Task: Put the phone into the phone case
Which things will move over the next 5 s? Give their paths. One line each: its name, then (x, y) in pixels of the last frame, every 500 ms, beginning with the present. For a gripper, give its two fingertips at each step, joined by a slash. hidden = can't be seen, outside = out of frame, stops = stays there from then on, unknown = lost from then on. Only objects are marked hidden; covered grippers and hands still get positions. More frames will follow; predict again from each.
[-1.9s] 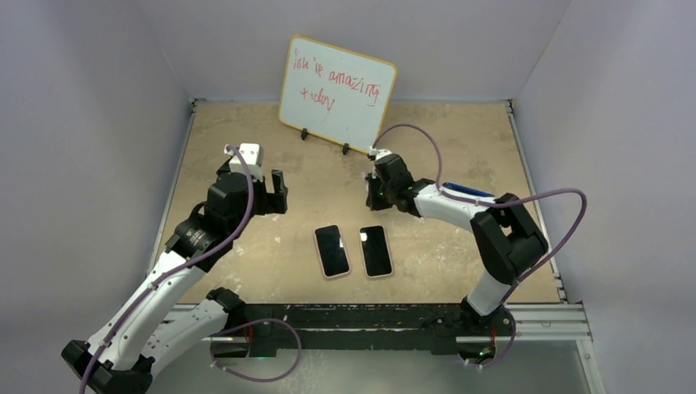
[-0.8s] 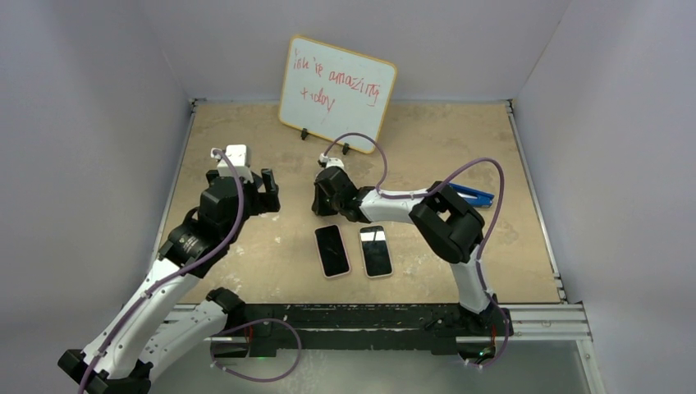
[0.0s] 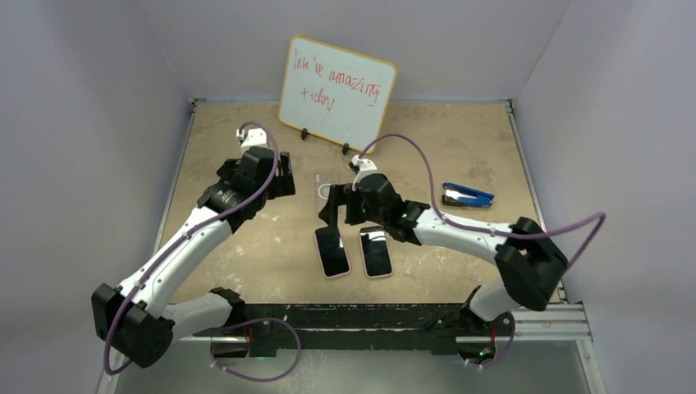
dark blue smartphone: hidden (240, 177) (240, 177) (240, 177) (240, 177) (240, 177) (241, 180) (252, 194) (274, 199) (283, 200) (283, 200)
robot's left gripper: (250, 184)/(286, 180) (228, 188)/(250, 167) (223, 177)/(242, 155) (222, 182)/(241, 160) (226, 187)/(245, 167) (230, 188)/(248, 168) (231, 188)/(249, 170) (237, 199)/(254, 184) (270, 217)/(283, 208) (261, 213)/(284, 195) (260, 202)/(280, 181)
robot's right gripper: (322, 213)/(347, 208) (342, 219)/(368, 213) (346, 220)/(372, 213) (345, 216)/(372, 208) (343, 218)/(370, 210) (343, 217)/(369, 209) (344, 213)/(371, 207) (343, 211)/(370, 207) (332, 217)/(354, 215) (323, 221)/(343, 219) (328, 218)/(350, 215)

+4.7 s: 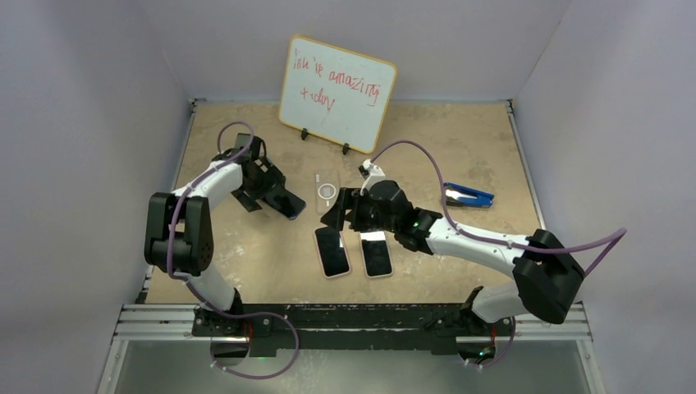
dark blue smartphone: (283, 200) (283, 200) (283, 200) (282, 203) (279, 222) (280, 239) (287, 236) (297, 226) (324, 186) stops
robot's left gripper: (261, 207)/(282, 186) (264, 203)/(284, 183) (270, 208)/(289, 188) (270, 208)/(286, 192) (265, 232)/(283, 216) (269, 246)/(287, 229) (273, 237)/(290, 221) (281, 212)/(303, 199) (291, 192)/(308, 183) (302, 198)/(313, 190) (309, 195)/(318, 189)
robot's right gripper: (323, 218)/(344, 216) (333, 218)/(355, 216) (337, 219)/(360, 215) (336, 220)/(359, 216) (324, 223)/(342, 221) (299, 228)/(310, 226) (295, 242)/(295, 242) (307, 232)/(308, 232) (331, 197)/(332, 198) stops

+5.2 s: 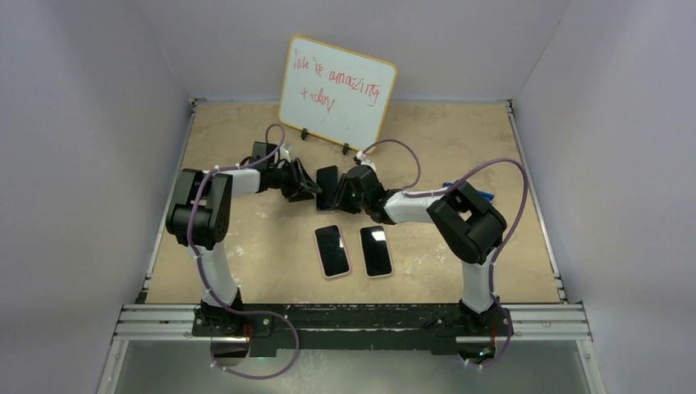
dark blue smartphone: (327, 188) (331, 190) (330, 190) (329, 190) (329, 191) (329, 192) (326, 191) (324, 191) (322, 193) (318, 192) (312, 192)
clear phone case with white ring: (327, 192) (331, 192) (330, 192) (329, 192) (329, 192) (329, 192) (326, 192) (324, 192) (322, 193) (318, 193) (312, 193)
robot's left gripper: (314, 196)/(321, 191) (313, 197)/(319, 192) (316, 193)/(322, 189) (317, 197)/(322, 193) (317, 200)/(323, 196) (317, 198)/(321, 194) (316, 199)/(318, 197) (313, 202)/(316, 199) (312, 202)/(314, 200) (309, 202)/(310, 201) (305, 204)/(306, 203)
robot's right gripper: (328, 202)/(335, 203) (335, 195)/(345, 197) (340, 191)/(344, 192) (340, 195)/(340, 195) (337, 198)/(343, 199) (331, 193)/(347, 197) (324, 186)/(338, 191) (324, 187)/(334, 191) (322, 189)/(336, 193) (314, 188)/(332, 190) (309, 184)/(320, 187)

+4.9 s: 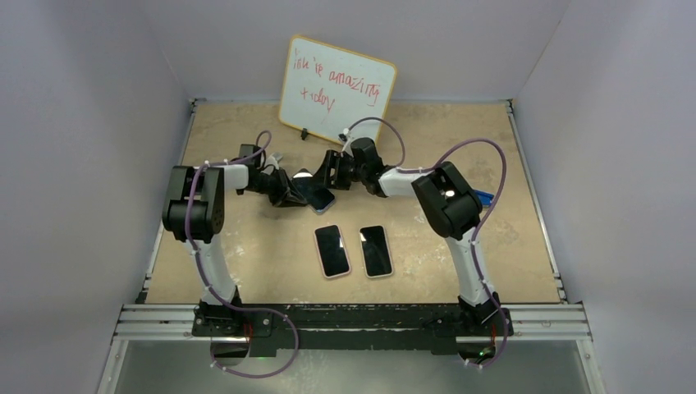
dark blue smartphone: (312, 192) (310, 193) (308, 193) (307, 193) (305, 193) (304, 193) (307, 193) (311, 193) (323, 184) (325, 179) (330, 182)
clear phone case with white ring: (312, 193) (310, 194) (308, 194) (307, 194) (305, 194) (304, 194) (307, 194) (311, 194) (323, 185) (325, 180) (330, 183)
robot's left gripper: (305, 204)/(306, 202) (301, 206)/(302, 205) (300, 207)/(301, 206) (299, 207)/(300, 206) (299, 207)/(300, 207) (297, 209)/(298, 208) (297, 208)/(298, 207) (287, 209)/(301, 200) (301, 183)/(310, 172) (315, 171)/(315, 165) (321, 167)/(321, 166)
robot's right gripper: (309, 184)/(321, 187) (309, 186)/(320, 191) (309, 185)/(318, 190) (305, 204)/(312, 208) (304, 202)/(312, 207) (308, 197)/(315, 201) (312, 199)/(315, 201) (319, 201)/(320, 202) (333, 193)/(334, 193) stops

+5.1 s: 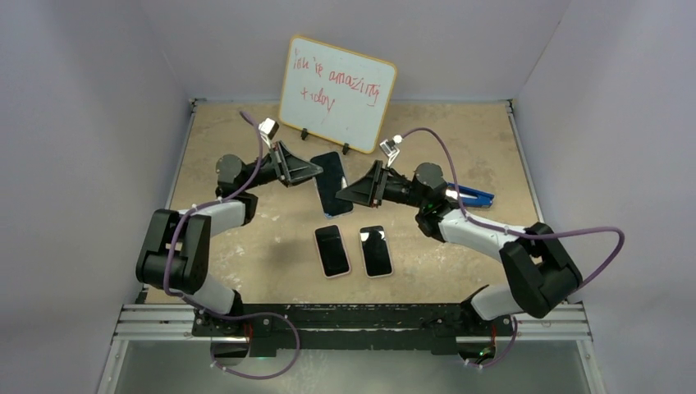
dark blue smartphone: (332, 184) (337, 199) (338, 201) (339, 201) (338, 201) (339, 193) (338, 196) (346, 200) (392, 200) (406, 233) (410, 240)
clear phone case with white ring: (332, 185) (337, 200) (338, 201) (339, 201) (338, 202) (339, 193) (338, 197) (346, 200) (392, 200) (406, 233) (410, 240)
robot's left gripper: (323, 170)/(323, 169) (331, 184)/(330, 183) (330, 182)/(330, 181) (330, 182)/(330, 182) (329, 182)/(330, 182) (328, 174)/(328, 174) (326, 179)/(327, 178) (299, 180)/(319, 179) (281, 199)/(307, 201) stops
robot's right gripper: (337, 193)/(339, 194) (335, 179)/(337, 181) (338, 180)/(338, 180) (339, 181)/(340, 181) (340, 180)/(340, 180) (343, 201)/(345, 203) (341, 209)/(341, 209) (349, 211)/(350, 211) (393, 213)/(394, 213) (408, 247)/(409, 247) (408, 248)/(421, 250)

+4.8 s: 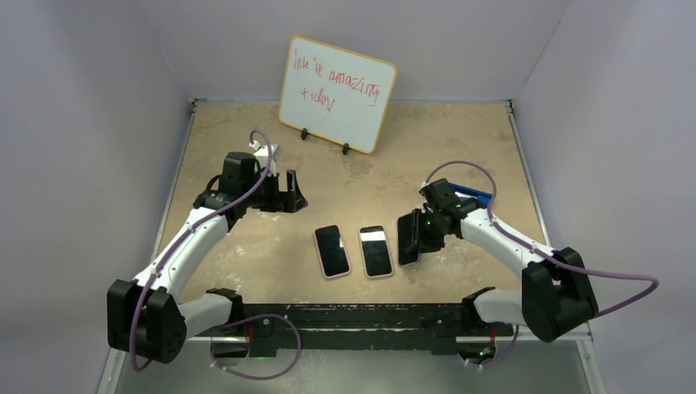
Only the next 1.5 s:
robot's left gripper: (280, 201)/(306, 203) (281, 201)/(307, 202) (283, 176)/(309, 178) (277, 155)/(303, 159)
robot's right gripper: (408, 249)/(416, 251) (406, 242)/(433, 246) (410, 209)/(439, 213) (425, 193)/(454, 196)

